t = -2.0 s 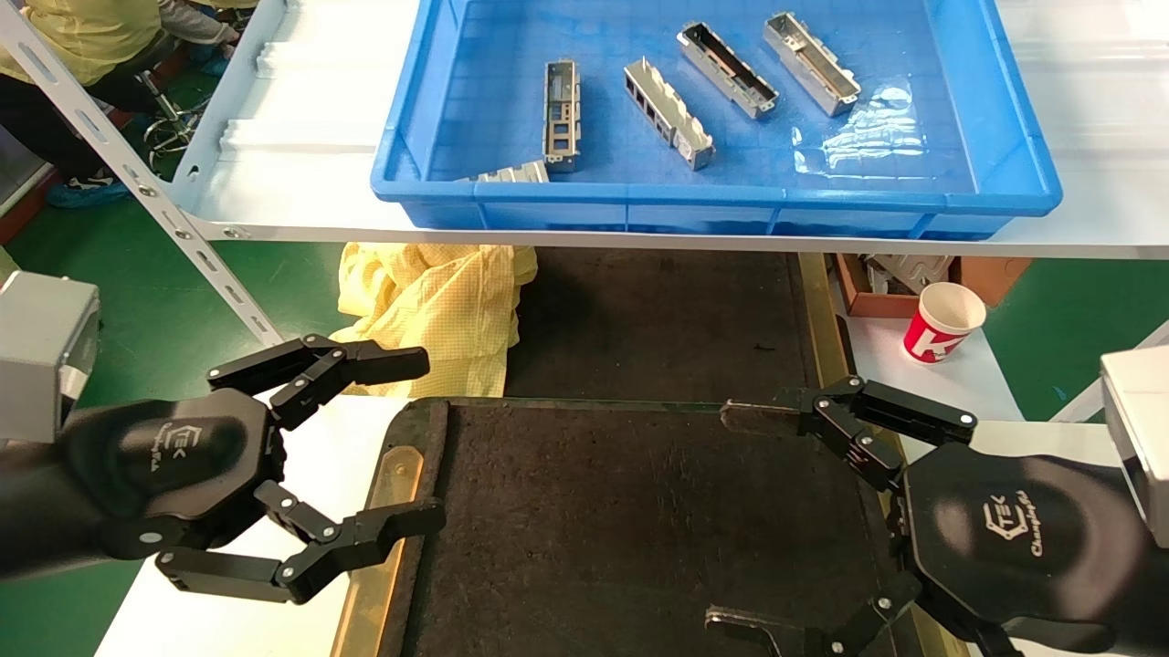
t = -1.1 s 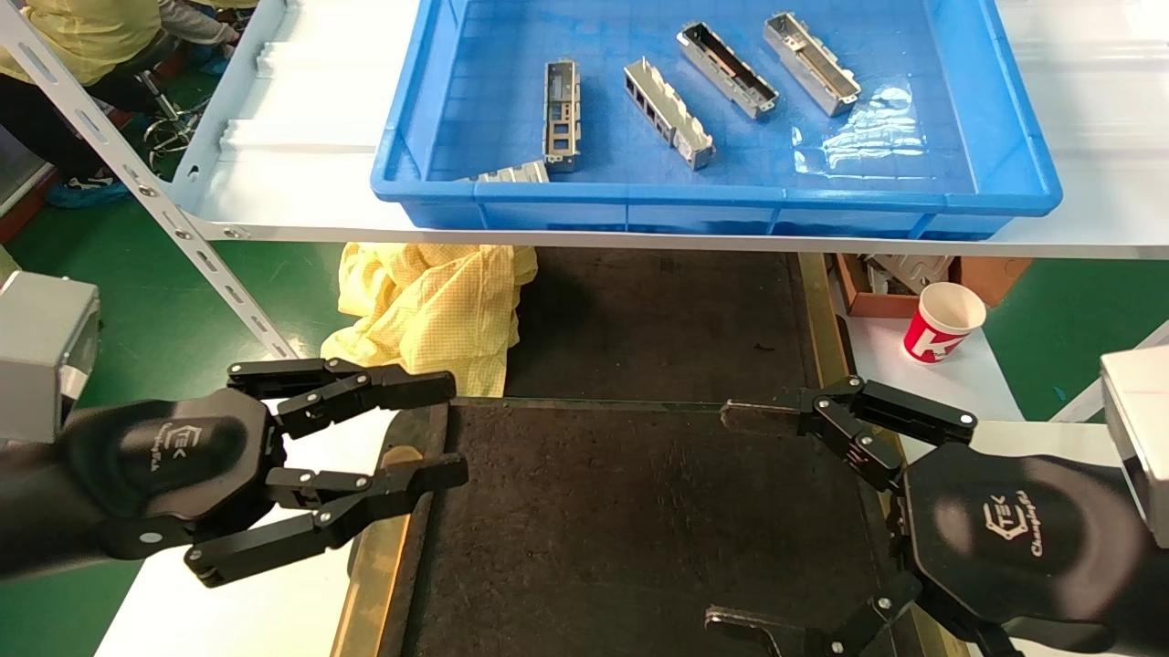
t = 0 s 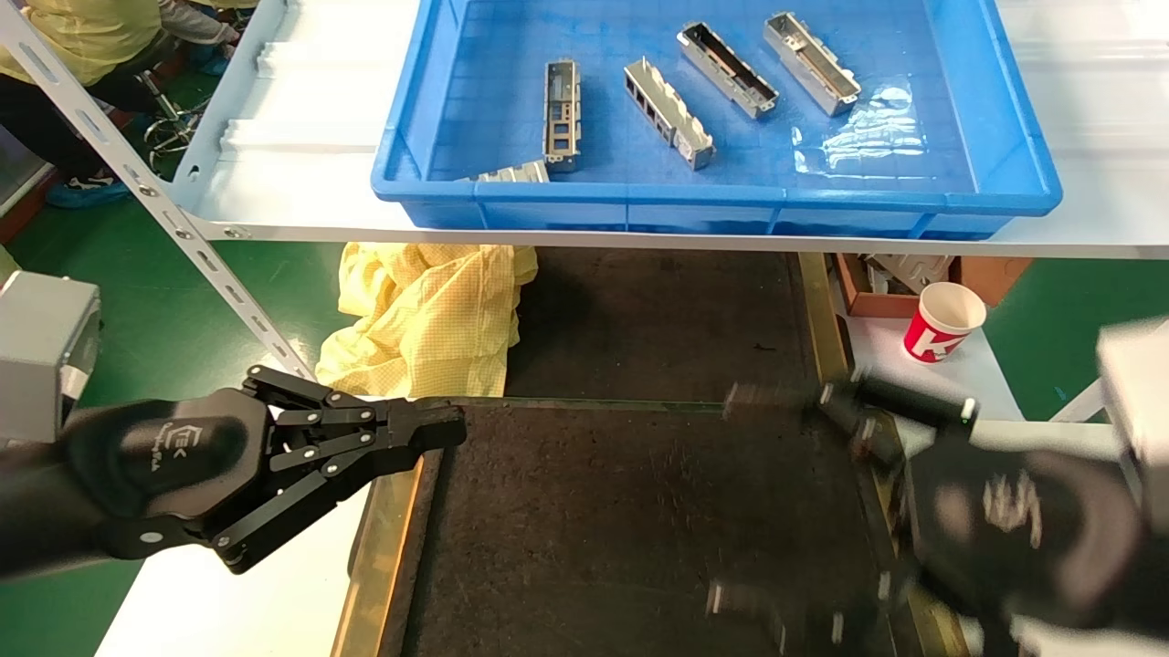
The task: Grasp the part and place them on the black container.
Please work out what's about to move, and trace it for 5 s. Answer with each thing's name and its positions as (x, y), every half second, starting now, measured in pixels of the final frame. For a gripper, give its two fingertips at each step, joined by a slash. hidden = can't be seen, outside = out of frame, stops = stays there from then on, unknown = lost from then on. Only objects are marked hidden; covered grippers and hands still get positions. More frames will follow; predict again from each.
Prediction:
gray metal part: (811, 64) (811, 64) (811, 64) (811, 64) (811, 64) (811, 64) (811, 64) (807, 4) (767, 13) (688, 119) (621, 256)
left gripper: (464, 418)/(466, 429) (460, 411)/(466, 434) (453, 385)/(466, 471) (435, 365)/(453, 504) (427, 361)/(444, 515) stops
right gripper: (729, 398)/(711, 597) (743, 68)/(689, 166) (767, 0)/(727, 22) (811, 0)/(762, 33) (831, 26)/(776, 78) (822, 38)/(780, 74) (813, 51)/(784, 69) (818, 2)/(793, 20) (778, 9)/(760, 33) (691, 106)/(678, 142) (618, 238)/(612, 274)

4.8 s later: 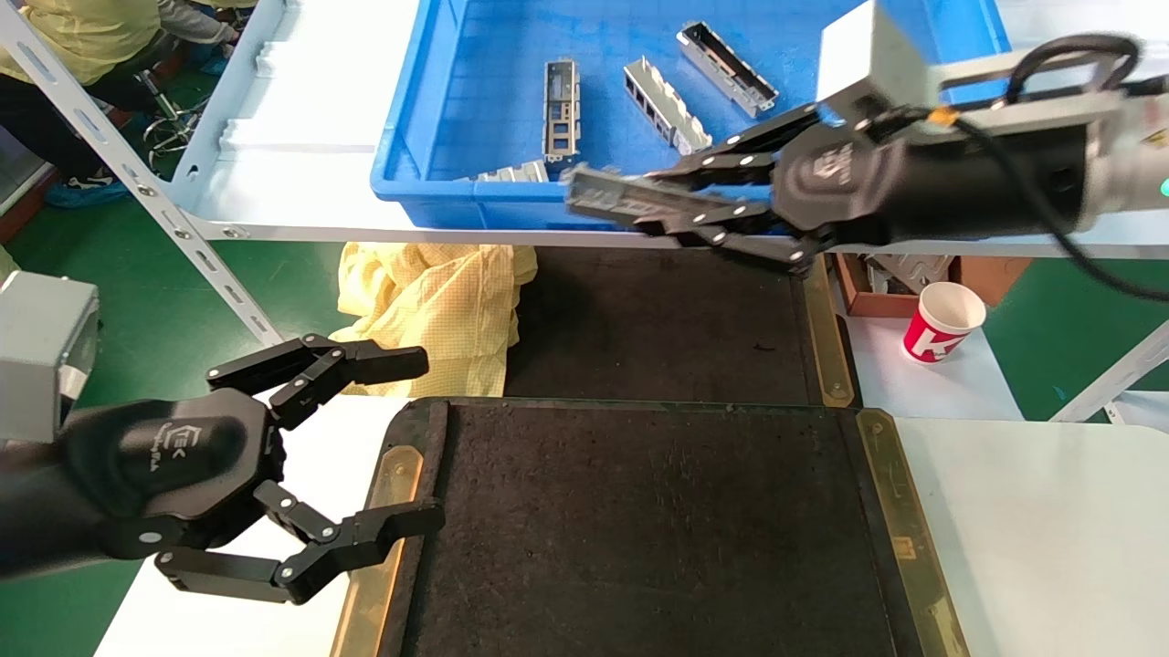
gray metal part: (645, 203) (586, 336) (548, 409) (497, 445) (488, 484) (490, 496) stops
right gripper: (645, 184)/(636, 223) (579, 318)/(575, 352) (537, 394)/(533, 423) (490, 433)/(486, 462) (484, 469)/(480, 500) (486, 482)/(482, 513) (488, 485)/(484, 522) (486, 464)/(484, 519) (487, 439)/(488, 514) (504, 400)/(506, 502) (531, 383)/(510, 496)

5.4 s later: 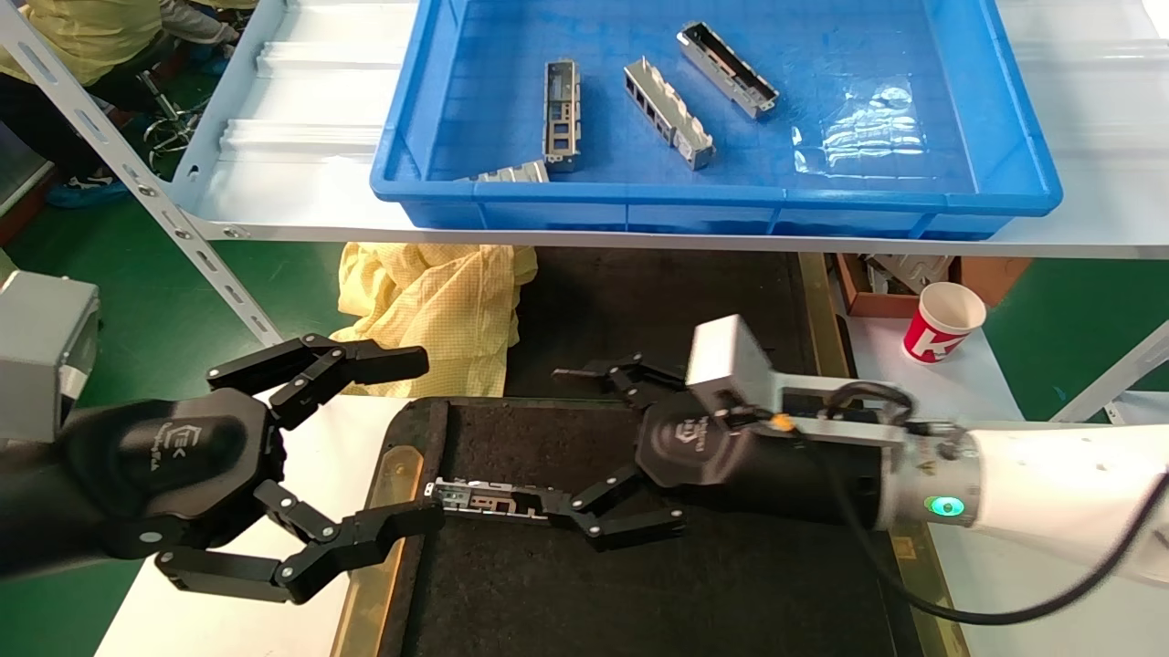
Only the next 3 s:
right gripper: (553, 374)/(510, 493) (626, 372)/(590, 513) (707, 412)/(688, 607) (723, 420)/(708, 627) stops

